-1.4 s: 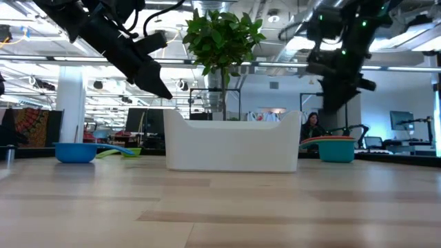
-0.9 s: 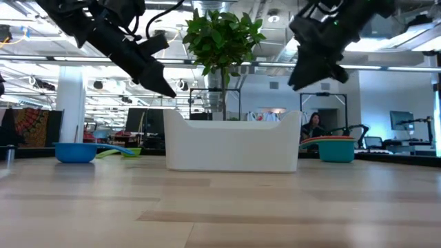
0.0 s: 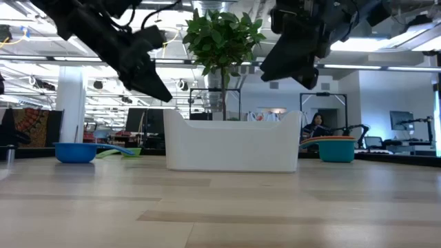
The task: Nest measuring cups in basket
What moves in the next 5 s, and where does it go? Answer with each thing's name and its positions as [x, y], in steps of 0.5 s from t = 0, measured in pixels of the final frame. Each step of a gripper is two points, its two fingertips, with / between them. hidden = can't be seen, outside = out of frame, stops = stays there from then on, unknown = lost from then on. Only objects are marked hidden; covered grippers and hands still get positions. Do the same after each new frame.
blue measuring cup: [84, 152] [84, 152] [84, 152] [89, 152] [107, 130] [169, 36] [226, 17] [254, 27] [259, 26] [274, 21] [284, 26]
robot's left gripper: [170, 99]/[171, 97] [102, 105]/[102, 103] [86, 125]/[89, 125] [71, 143]/[73, 145] [86, 140]/[86, 140] [169, 34]/[169, 34] [227, 22]/[227, 22] [247, 38]/[247, 38] [251, 37]/[251, 36] [262, 36]/[264, 32] [273, 3]/outside
robot's right gripper: [263, 68]/[264, 79] [240, 47]/[243, 60] [260, 13]/[262, 31] outside/[287, 7] [288, 35]/[291, 42] [278, 8]/[282, 20] outside/[261, 8] [266, 13]/[275, 24] [265, 10]/[270, 16] [272, 8]/[272, 8] [279, 11]/[279, 11]

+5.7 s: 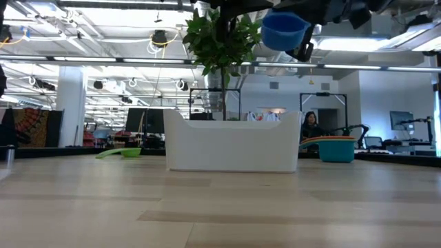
blue measuring cup: [285, 29] [282, 31] [283, 30] [281, 27] [276, 30] [272, 36] [268, 43] [268, 38] [267, 33] [266, 31] [270, 26]
robot's left gripper: [273, 8]/[274, 2] [271, 12]/[272, 6] [268, 20]/[270, 15] [269, 15]/[270, 9] [271, 14]/[274, 3] [272, 13]/[272, 12] [263, 30]/[263, 30] [264, 14]/[264, 14] [261, 6]/[261, 6] [259, 5]/[259, 5] outside
robot's right gripper: [275, 5]/[275, 5] [273, 6]/[273, 6] [274, 4]/[274, 5] [273, 3]/[273, 4] outside/[269, 0] [268, 12]/[267, 20] [288, 28]/[290, 40] [301, 34]/[305, 43] [296, 30]/[301, 37] [281, 31]/[289, 40] [276, 37]/[283, 44]

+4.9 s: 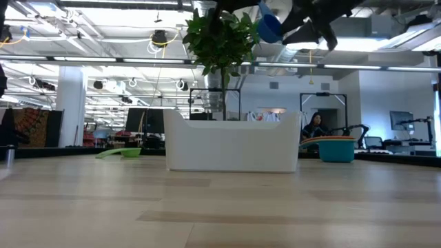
blue measuring cup: [269, 25] [271, 32] [311, 74] [318, 88] [322, 101] [325, 112] [332, 122] [331, 133] [331, 136] [331, 140] [331, 143]
robot's left gripper: outside [263, 8]/[264, 6] [244, 52]/[249, 46] [220, 35]/[225, 30] [180, 56]/[185, 52] [157, 77]/[162, 73] [153, 81]/[158, 78] [150, 84]/[155, 81] [149, 84]/[154, 81] [132, 106]/[138, 106] [123, 149]/[129, 149]
robot's right gripper: [275, 35]/[283, 44] [280, 43]/[280, 44] [323, 78]/[324, 79] [334, 91]/[334, 91] [334, 103]/[334, 103] [336, 111]/[337, 112] [346, 121]/[346, 121] [344, 132]/[346, 132] [346, 132]/[358, 133] [333, 97]/[347, 102] [337, 74]/[347, 80]

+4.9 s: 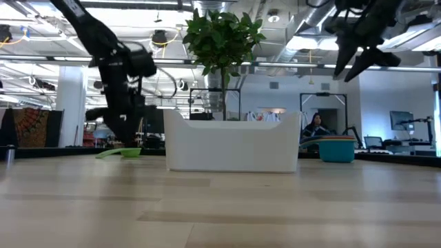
green measuring cup: [124, 152] [127, 152] [128, 152] [129, 153] [126, 144] [154, 95] [196, 69] [236, 58] [248, 55] [261, 68] [275, 84]
robot's left gripper: [127, 143]/[133, 143] [128, 147]/[134, 147] [125, 141]/[131, 142] [125, 154]/[131, 155] [127, 147]/[127, 147] [161, 94]/[161, 94] [203, 61]/[203, 61] [248, 52]/[248, 52] [260, 50]/[260, 50] [261, 48]/[261, 48] [274, 29]/[275, 29]
robot's right gripper: [335, 75]/[345, 82] [340, 75]/[349, 80] [344, 76]/[352, 81] [344, 77]/[353, 81] [343, 75]/[351, 80] [311, 50]/[316, 58] [275, 17]/[277, 28] [262, 33]/[266, 43] [263, 41]/[266, 47] [272, 57]/[274, 60] [278, 70]/[279, 71]

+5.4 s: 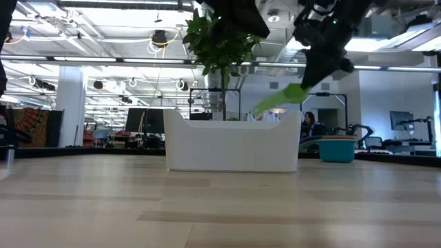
blue measuring cup: [331, 143] [331, 143] [331, 143] [334, 143] [340, 143] stops
green measuring cup: [287, 96] [317, 107] [330, 123] [330, 132] [336, 136] stops
teal measuring cup: [333, 150] [333, 150] [333, 150] [336, 150] [342, 151] stops
orange measuring cup: [332, 144] [332, 144] [332, 144] [335, 144] [341, 145] stops
robot's left gripper: [270, 33]/[271, 32] [261, 41]/[261, 41] [259, 44]/[260, 44] [258, 45]/[259, 45] [251, 52]/[251, 52] [191, 64]/[191, 64] [138, 79]/[138, 79] [113, 95]/[113, 95] [123, 98]/[123, 98] [131, 101]/[131, 101] [132, 101]/[132, 101]
robot's right gripper: [302, 88]/[303, 89] [339, 100]/[341, 101] [341, 118]/[343, 119] [345, 128]/[349, 130] [346, 130]/[358, 135] [348, 113]/[359, 120] [346, 106]/[355, 112] [354, 123]/[362, 126] [330, 121]/[337, 123] [312, 128]/[320, 128] [316, 135]/[322, 137]

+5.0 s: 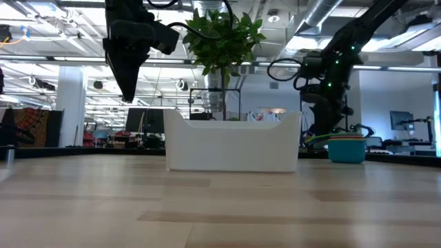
blue measuring cup: [341, 143] [352, 143] stops
green measuring cup: [338, 138] [348, 138] [348, 138] [348, 138] [344, 136] [344, 136] [344, 136] [344, 136] [344, 135] [343, 132] [341, 127]
teal measuring cup: [342, 151] [354, 152] stops
orange measuring cup: [342, 145] [353, 145] stops
robot's left gripper: [132, 101]/[132, 101] [133, 101]/[133, 101] [143, 102]/[143, 102] stops
robot's right gripper: [316, 135]/[322, 137] [331, 120]/[334, 123] [346, 121]/[350, 122] [351, 132]/[354, 133] [355, 136]/[358, 136] [353, 127]/[356, 128] [336, 111]/[330, 114] [327, 126]/[319, 126] [328, 136]/[321, 135] [327, 132]/[324, 131] [329, 115]/[326, 115]

